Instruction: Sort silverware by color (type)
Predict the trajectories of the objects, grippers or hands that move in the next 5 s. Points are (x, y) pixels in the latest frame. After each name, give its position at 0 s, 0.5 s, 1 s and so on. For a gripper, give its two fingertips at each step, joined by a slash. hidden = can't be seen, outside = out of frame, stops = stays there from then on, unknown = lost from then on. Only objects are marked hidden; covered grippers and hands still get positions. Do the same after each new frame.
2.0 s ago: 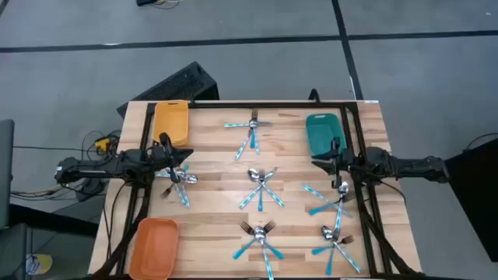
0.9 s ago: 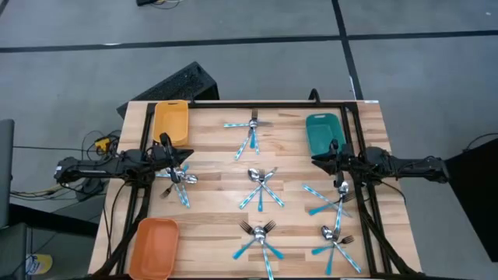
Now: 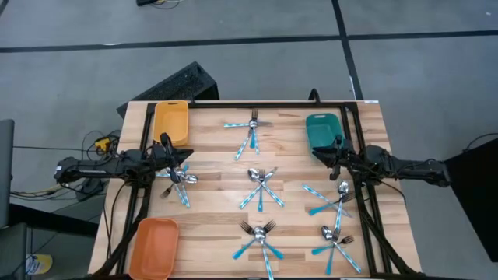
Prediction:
spoon with blue patterned handle: (341, 205) (341, 205) (341, 205) (341, 205) (341, 205) (341, 205) (341, 205) (330, 186) (320, 166) (322, 131) (322, 136)
robot's left gripper: (194, 152)/(194, 152) (193, 147)/(193, 147) (198, 142)/(201, 148) (205, 147)/(208, 153) (219, 147)/(222, 154) (222, 133)/(225, 139) (221, 130)/(224, 136) (218, 125)/(222, 131) (215, 124)/(219, 130) (213, 128)/(217, 133) (210, 130)/(214, 135)
robot's right gripper: (312, 150)/(313, 146) (313, 140)/(316, 137) (307, 136)/(311, 132) (296, 156)/(301, 151) (320, 192)/(325, 188) (341, 209)/(349, 206) (337, 210)/(344, 208) (337, 208)/(338, 207) (325, 179)/(326, 178) (323, 135)/(324, 134) (326, 135)/(331, 131)

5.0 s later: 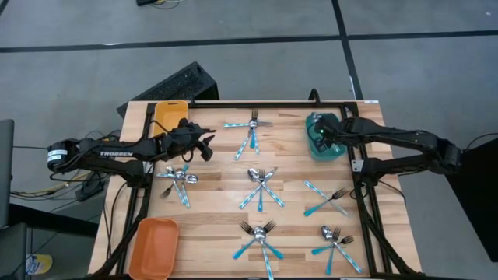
fork with teal handle: (325, 202) (325, 202) (325, 202) (325, 202) (325, 202) (325, 202) (325, 202) (322, 200) (297, 184) (266, 164) (259, 157)
robot's left gripper: (210, 130)/(214, 135) (207, 137)/(211, 141) (208, 133)/(212, 138) (217, 141)/(221, 146) (217, 139)/(221, 144) (221, 140)/(224, 145) (222, 139)/(225, 144) (222, 140)/(226, 145) (222, 142)/(225, 147) (234, 145)/(236, 151) (242, 148)/(243, 155)
robot's right gripper: (326, 135)/(331, 131) (302, 135)/(309, 130) (293, 139)/(300, 132) (282, 144)/(288, 139) (293, 170)/(298, 163) (320, 190)/(325, 182) (324, 207)/(324, 197) (325, 205)/(324, 200) (306, 185)/(306, 185) (262, 160)/(262, 160) (252, 151)/(252, 151)

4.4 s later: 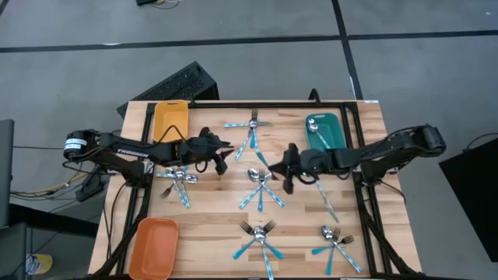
fork with teal handle: (267, 166) (261, 158) (255, 151) (241, 144) (197, 127) (185, 124) (184, 124) hidden hidden hidden hidden
robot's left gripper: (231, 144)/(234, 150) (241, 147)/(242, 153) (251, 151)/(252, 158) (245, 148)/(245, 149) (182, 121)/(182, 121) (171, 122)/(174, 122) (179, 119)/(184, 121) (196, 121)/(200, 123) (194, 136)/(197, 139) (188, 136)/(189, 137) (186, 129)/(186, 129)
robot's right gripper: (267, 167)/(267, 167) (253, 152)/(253, 152) (252, 148)/(252, 148) (251, 154)/(251, 151) (250, 156)/(252, 149) (251, 167)/(251, 159) (251, 163)/(253, 155) (252, 160)/(254, 153) stops

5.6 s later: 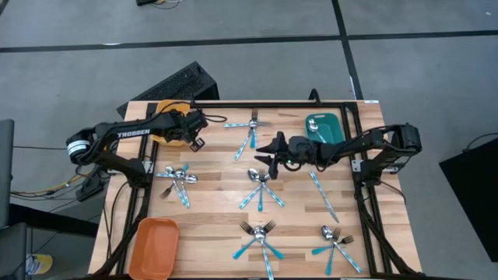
robot's left gripper: (187, 128)/(190, 132) (185, 134)/(186, 136) (186, 122)/(186, 122) (175, 128)/(175, 129) (166, 124)/(170, 127) (225, 136)/(228, 140) (238, 139)/(240, 144) (248, 139)/(250, 144) (233, 122)/(235, 127) (226, 147)/(229, 153) (229, 185)/(230, 188)
robot's right gripper: (254, 157)/(256, 150) (254, 159)/(256, 153) (254, 159)/(256, 152) (254, 159)/(256, 152) (254, 158)/(256, 151) (263, 161)/(265, 154) (300, 175)/(305, 172) (314, 199)/(320, 196) (315, 195)/(322, 191) (289, 191)/(292, 184) (291, 203)/(295, 196)

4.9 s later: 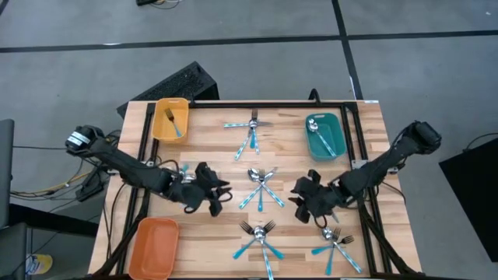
robot's left gripper: (229, 183)/(231, 187) (233, 187)/(235, 191) (234, 193)/(236, 196) (234, 192)/(236, 196) (228, 184)/(231, 191) (210, 147)/(214, 152) (210, 141)/(214, 147) (233, 147)/(236, 153) (230, 151)/(233, 157) (236, 152)/(238, 159) (232, 128)/(235, 134)
robot's right gripper: (289, 200)/(292, 193) (285, 212)/(289, 207) (276, 221)/(279, 215) (273, 216)/(276, 210) (290, 197)/(295, 192) (296, 166)/(302, 163) (297, 159)/(303, 154) (290, 157)/(295, 151) (293, 174)/(297, 169) (325, 208)/(330, 203) (319, 184)/(325, 180)

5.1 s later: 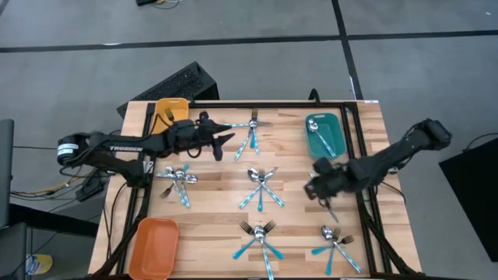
knife with blue patterned handle: (258, 187) (258, 187) (254, 184) (249, 180) (243, 175) (233, 166) (236, 131) stops
spoon with blue patterned handle: (266, 187) (266, 187) (269, 185) (271, 182) (274, 181) (279, 184) stops
fork with teal handle: (261, 190) (261, 190) (262, 189) (264, 188) (267, 188) (275, 195) stops
spoon with blue patterned handle: (246, 139) (246, 139) (246, 139) (246, 139) (246, 139) (246, 139) (257, 135) stops
robot's left gripper: (232, 129)/(235, 134) (233, 136)/(236, 142) (228, 144)/(231, 150) (219, 150)/(222, 155) (216, 152)/(219, 158) (214, 155)/(218, 161) (213, 153)/(216, 158) (216, 157)/(220, 163) (214, 157)/(218, 163) (221, 160)/(225, 165) (227, 149)/(232, 158)
robot's right gripper: (306, 183)/(312, 179) (277, 178)/(281, 172) (257, 190)/(256, 183) (255, 193)/(254, 189) (237, 173)/(237, 172) (231, 160)/(232, 159) (241, 154)/(241, 152) (254, 159)/(260, 155) (260, 160)/(262, 158) (257, 155)/(258, 154) (247, 159)/(247, 158)

